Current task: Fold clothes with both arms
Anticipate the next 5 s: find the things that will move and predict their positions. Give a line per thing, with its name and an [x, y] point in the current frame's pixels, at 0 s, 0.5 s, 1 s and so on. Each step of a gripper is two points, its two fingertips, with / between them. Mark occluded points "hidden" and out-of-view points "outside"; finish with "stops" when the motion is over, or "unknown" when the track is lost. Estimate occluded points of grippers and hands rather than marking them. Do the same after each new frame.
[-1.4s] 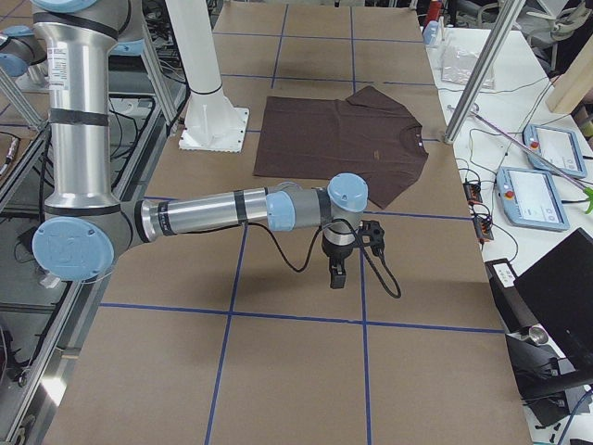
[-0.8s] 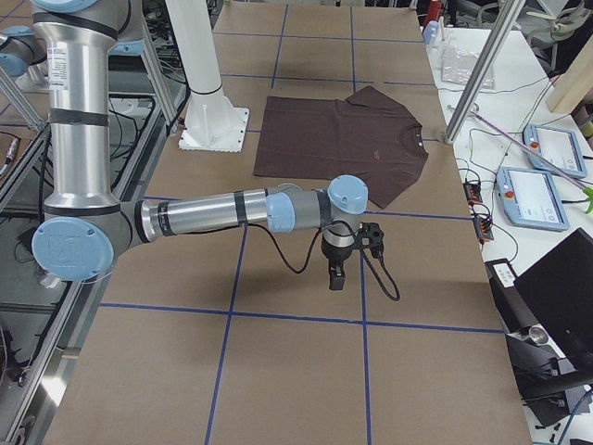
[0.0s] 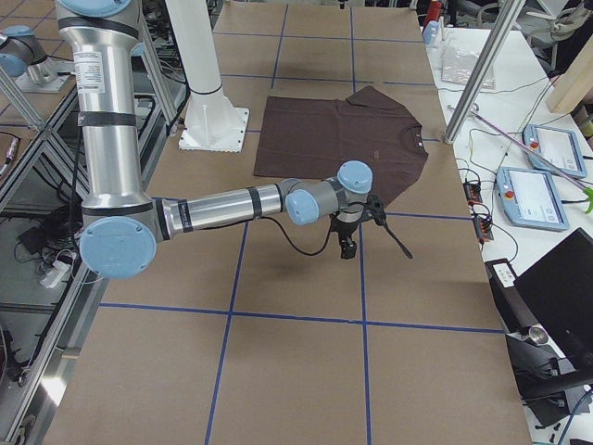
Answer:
robot's left gripper: [346, 3]/[342, 10] [347, 3]/[343, 11] [347, 4]/[343, 11] [347, 4]/[342, 12] [347, 4]/[342, 12] [347, 4]/[342, 12] [347, 4]/[343, 12] [350, 10]/[345, 16] [361, 42]/[360, 49] [366, 67]/[370, 74] [369, 80]/[373, 89]
robot's right gripper: [334, 234]/[343, 258] [364, 194]/[369, 215] [382, 194]/[382, 212] [385, 199]/[384, 213] [383, 203]/[383, 210] [385, 193]/[385, 194] [381, 159]/[381, 159] [381, 144]/[379, 152] [379, 131]/[375, 150] [376, 136]/[372, 156] [377, 139]/[373, 159]

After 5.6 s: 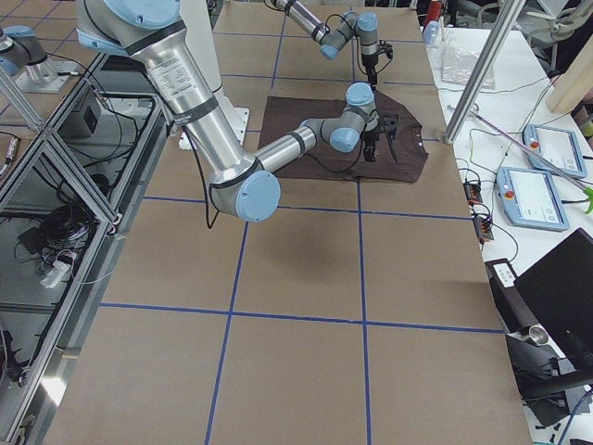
robot's left gripper: [370, 83]/[373, 91] [369, 86]/[371, 92] [372, 90]/[372, 90] [379, 95]/[379, 95] [379, 104]/[379, 104] [375, 109]/[375, 111] [370, 99]/[373, 106] [358, 89]/[361, 94] [354, 88]/[357, 92] stops
robot's right gripper: [376, 141]/[373, 161] [376, 142]/[372, 161] [375, 143]/[371, 163] [374, 144]/[371, 164] [373, 146]/[369, 166] [372, 147]/[369, 166] [370, 144]/[366, 163] [332, 145]/[325, 164] [289, 138]/[279, 155] [280, 151]/[269, 166] [269, 165]/[259, 176]

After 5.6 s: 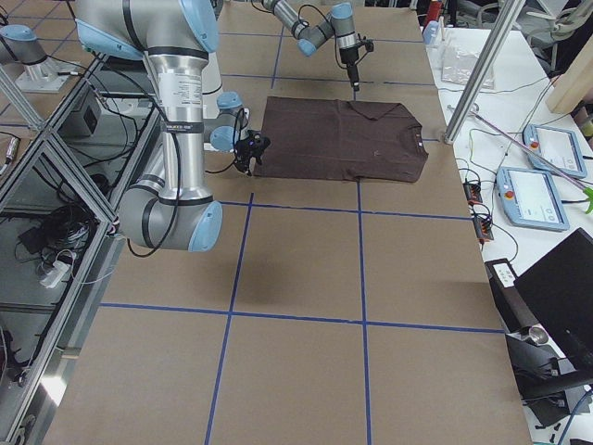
robot's left gripper: [354, 88]/[356, 93] [354, 88]/[356, 93] [352, 88]/[355, 91] [325, 88]/[329, 91] [292, 87]/[297, 91] [274, 92]/[279, 98] [272, 95]/[276, 101] [271, 98]/[273, 101] stops
robot's right gripper: [260, 166]/[250, 176] [258, 171]/[251, 177] [255, 176]/[255, 176] [257, 165]/[256, 166] [258, 161]/[257, 161] stops

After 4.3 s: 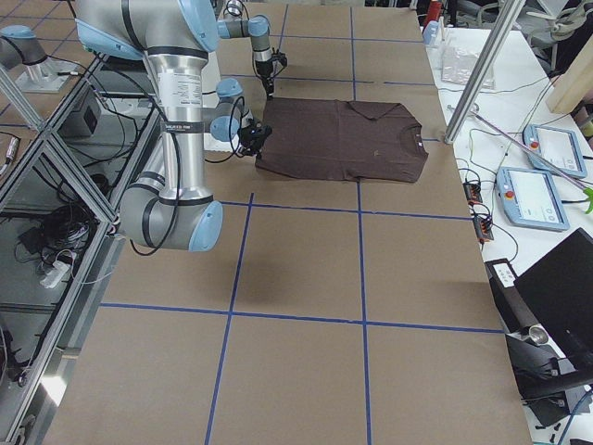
dark brown T-shirt: [341, 138] [341, 138] [341, 138] [341, 138] [341, 138] [339, 137] [335, 135] [331, 134] [337, 135] [345, 136] [355, 136]
robot's left gripper: [270, 99]/[270, 100] [269, 98]/[271, 101] [268, 96]/[270, 100] [268, 97]/[269, 100] [268, 99]/[268, 99] [265, 98]/[265, 98] [261, 88]/[261, 88] [258, 82]/[258, 82] [296, 80]/[296, 80] [337, 79]/[337, 79] [363, 85]/[363, 85]
robot's right gripper: [259, 158]/[259, 159] [260, 159]/[259, 159] [260, 159]/[259, 159] [259, 160]/[259, 160] [260, 160]/[259, 160] [260, 160]/[260, 160] [256, 158]/[256, 158] [253, 146]/[253, 146] [289, 146]/[289, 146] [340, 155]/[340, 156] [374, 166]/[374, 166]

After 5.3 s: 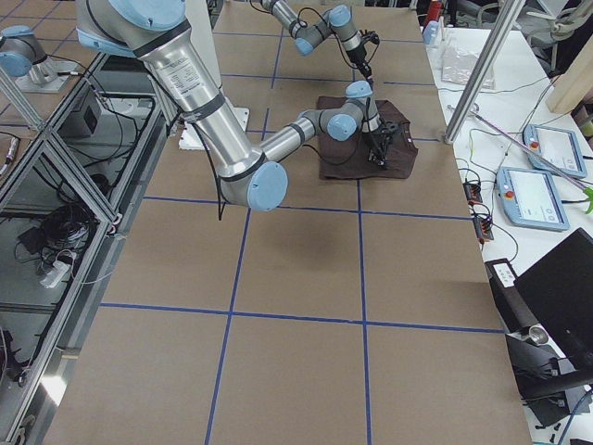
dark brown T-shirt: [360, 136] [363, 137] [365, 137] [366, 137] [366, 137] [366, 137] [366, 137] [366, 137] [366, 137] [366, 137] [341, 143]
robot's left gripper: [371, 84]/[371, 84] [376, 84]/[376, 84] [377, 85]/[377, 86] [378, 89]/[382, 91] stops
robot's right gripper: [386, 168]/[385, 168] [395, 171]/[395, 171] [396, 174]/[396, 174] [397, 166]/[394, 170] [369, 160]/[363, 171] [343, 166]/[335, 178] [337, 170]/[329, 182] [332, 174]/[328, 181] [332, 174]/[327, 180] [329, 176]/[329, 176] [308, 164]/[308, 164]

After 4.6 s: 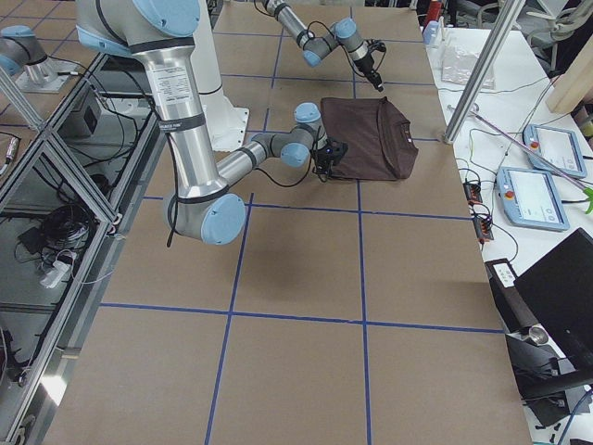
dark brown T-shirt: [366, 137] [336, 144] [308, 151] [305, 152] [301, 153] [298, 154] [298, 154] [299, 153] [314, 146] [326, 141] [334, 138]
robot's left gripper: [378, 90]/[381, 92] [378, 88]/[381, 90] [369, 86]/[373, 87] [345, 84]/[349, 84] [312, 93]/[319, 98] [305, 101]/[310, 107] [304, 105]/[307, 110] [305, 108]/[305, 108] [314, 103]/[314, 104] [362, 93]/[362, 93] [393, 99]/[394, 100]
robot's right gripper: [329, 175]/[329, 175] [298, 160]/[298, 160] [242, 145]/[242, 145] [241, 142]/[234, 151] [283, 139]/[269, 156] [297, 142]/[284, 160] [297, 142]/[284, 160] [297, 142]/[284, 160] [298, 142]/[284, 159] [298, 136]/[285, 154] [300, 130]/[287, 148]

